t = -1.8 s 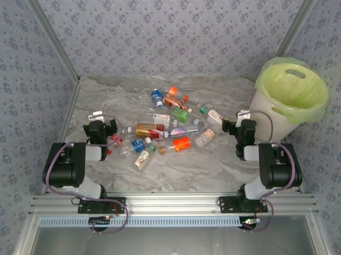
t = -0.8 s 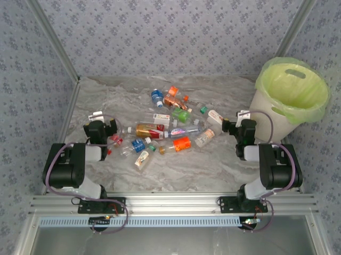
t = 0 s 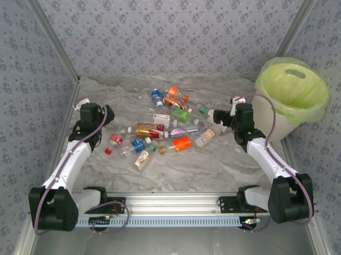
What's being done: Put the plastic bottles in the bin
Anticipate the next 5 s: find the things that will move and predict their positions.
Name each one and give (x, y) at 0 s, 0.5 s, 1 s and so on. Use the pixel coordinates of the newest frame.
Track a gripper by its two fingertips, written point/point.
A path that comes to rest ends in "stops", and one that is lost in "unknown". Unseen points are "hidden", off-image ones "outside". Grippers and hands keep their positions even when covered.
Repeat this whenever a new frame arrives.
clear bottle with white and red label and green top: (214, 116) (214, 116) (215, 114) (225, 92) (254, 73) (297, 64) hidden hidden hidden hidden hidden
robot's left gripper: (89, 120)/(106, 110) (98, 128)/(114, 117) (98, 129)/(113, 118) (97, 130)/(112, 118) (97, 129)/(112, 118) (97, 129)/(113, 118) (98, 136)/(113, 124) (97, 140)/(112, 128) (99, 143)/(115, 131) (104, 144)/(121, 136) (114, 147)/(125, 143)
robot's right gripper: (218, 111)/(237, 112) (209, 115)/(225, 110) (208, 119)/(218, 115) (211, 108)/(220, 104) (246, 69)/(259, 67) (289, 68)/(302, 72) (280, 88)/(294, 92) (274, 79)/(297, 86) (253, 70)/(277, 76) (248, 73)/(271, 79) (243, 74)/(266, 79)

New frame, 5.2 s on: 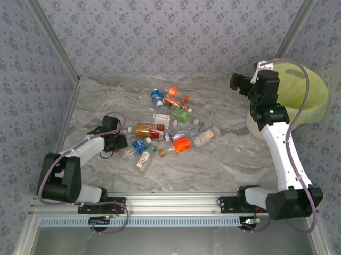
clear bottle with red label and red cap: (119, 138) (117, 134) (135, 113) (159, 102) (170, 101) (180, 100) (209, 93) (250, 75) (278, 63) hidden hidden
robot's left gripper: (113, 146)/(123, 143) (110, 141)/(119, 139) (123, 122)/(131, 121) (157, 111)/(161, 113) (168, 112)/(172, 114) (165, 109)/(174, 115) (131, 108)/(148, 108) (110, 117)/(127, 110) (110, 118)/(126, 110) (108, 121)/(124, 113) (100, 129)/(116, 118)
robot's right gripper: (237, 75)/(260, 80) (218, 86)/(239, 88) (193, 83)/(211, 86) (173, 81)/(184, 84) (167, 89)/(177, 89) (172, 88)/(179, 89) (210, 83)/(221, 83) (245, 61)/(260, 61) (292, 55)/(308, 61) (298, 81)/(311, 88) (289, 90)/(304, 97)

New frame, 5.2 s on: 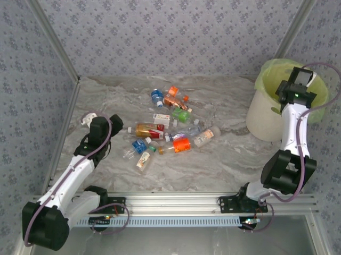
clear bottle with blue label: (137, 148) (137, 148) (137, 148) (137, 148) (137, 148) (137, 148) (137, 148) (140, 148) (142, 147) (143, 146) (142, 135)
clear bottle with orange label and gold cap: (176, 147) (176, 147) (176, 147) (176, 147) (176, 147) (176, 147) (176, 147) (178, 148) (180, 151) (183, 155) (184, 156)
clear bottle with cream label and green cap: (145, 159) (145, 159) (145, 159) (145, 159) (145, 159) (145, 159) (145, 159) (152, 161) (157, 163) stops
robot's left gripper: (100, 130)/(115, 119) (101, 134)/(116, 122) (103, 136)/(117, 122) (111, 152)/(122, 136) (119, 143)/(138, 139) (121, 147)/(138, 150) (121, 149)/(139, 149) (123, 152)/(142, 152) (129, 159)/(145, 160) (130, 156)/(143, 157) (130, 146)/(142, 146)
robot's right gripper: (287, 89)/(306, 97) (275, 76)/(298, 86) (221, 86)/(243, 85) (210, 92)/(230, 90) (210, 94)/(231, 92) (211, 94)/(232, 92) (210, 94)/(231, 92) (209, 92)/(230, 91) (209, 92)/(230, 91) (208, 97)/(229, 96) (205, 98)/(224, 98)

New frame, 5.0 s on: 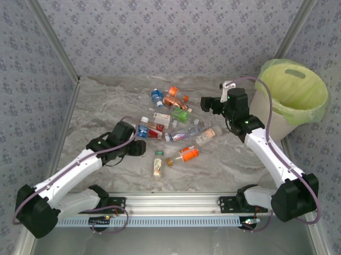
clear bottle with blue label: (142, 135) (163, 116) (178, 107) (192, 100) (205, 94) (246, 77) (277, 65) hidden hidden hidden hidden
robot's left gripper: (130, 145)/(142, 146) (154, 122)/(164, 126) (171, 112)/(178, 117) (174, 110)/(182, 115) (164, 108)/(178, 116) (133, 110)/(152, 111) (120, 115)/(139, 111) (120, 117)/(138, 112) (119, 123)/(136, 117) (113, 127)/(130, 118) (109, 129)/(126, 120)
robot's right gripper: (205, 98)/(224, 98) (192, 91)/(208, 92) (178, 94)/(191, 95) (178, 97)/(184, 98) (200, 90)/(209, 91) (243, 72)/(255, 73) (279, 63)/(294, 66) (289, 79)/(301, 85) (278, 87)/(294, 95) (262, 79)/(283, 85) (222, 107)/(241, 101)

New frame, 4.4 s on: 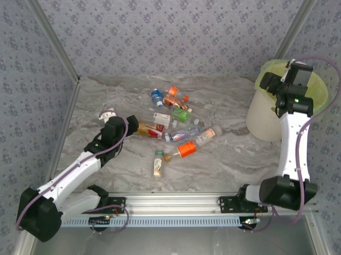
frosted bottle with peach label: (208, 136) (208, 136) (208, 136) (207, 135) (206, 135) (208, 134) (213, 126) (220, 113) (244, 90) (275, 69) (292, 77)
robot's left gripper: (114, 126)/(131, 118) (110, 128)/(127, 119) (107, 131)/(123, 120) (105, 132)/(121, 121) (100, 137)/(116, 125) (99, 138)/(114, 126) (101, 138)/(116, 126) (111, 130)/(126, 119) (121, 129)/(135, 119) stops
robot's right gripper: (269, 79)/(289, 87) (231, 96)/(253, 94) (209, 129)/(222, 117) (205, 145)/(208, 129) (210, 147)/(211, 132) (212, 146)/(214, 136) (215, 137)/(219, 126) (217, 121)/(227, 114) (229, 96)/(242, 93) (269, 68)/(283, 72) (288, 74)/(299, 82)

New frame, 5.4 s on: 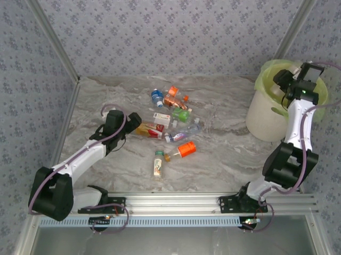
frosted bottle with peach label: (286, 79) (279, 87) hidden hidden hidden hidden hidden hidden hidden hidden hidden
bottle with gold and red label: (148, 130) (148, 130) (148, 130) (148, 130) (148, 130) (148, 130) (147, 129) (145, 126) (143, 122) (153, 103) (165, 96)
robot's left gripper: (123, 128)/(136, 118) (122, 133)/(136, 122) (123, 139)/(136, 126) (124, 137)/(135, 121) (129, 138)/(134, 120) (135, 135)/(137, 119) (140, 137)/(141, 124) (138, 133)/(140, 123) (133, 117)/(139, 109) (147, 95)/(154, 91) (161, 88)/(167, 86)
robot's right gripper: (280, 76)/(289, 84) (272, 76)/(285, 88) (273, 72)/(291, 84) (247, 85)/(266, 92) (233, 93)/(253, 98) (229, 95)/(249, 99) (230, 95)/(251, 100) (230, 95)/(251, 99) (218, 99)/(238, 100) (185, 104)/(201, 101) (162, 110)/(176, 105)

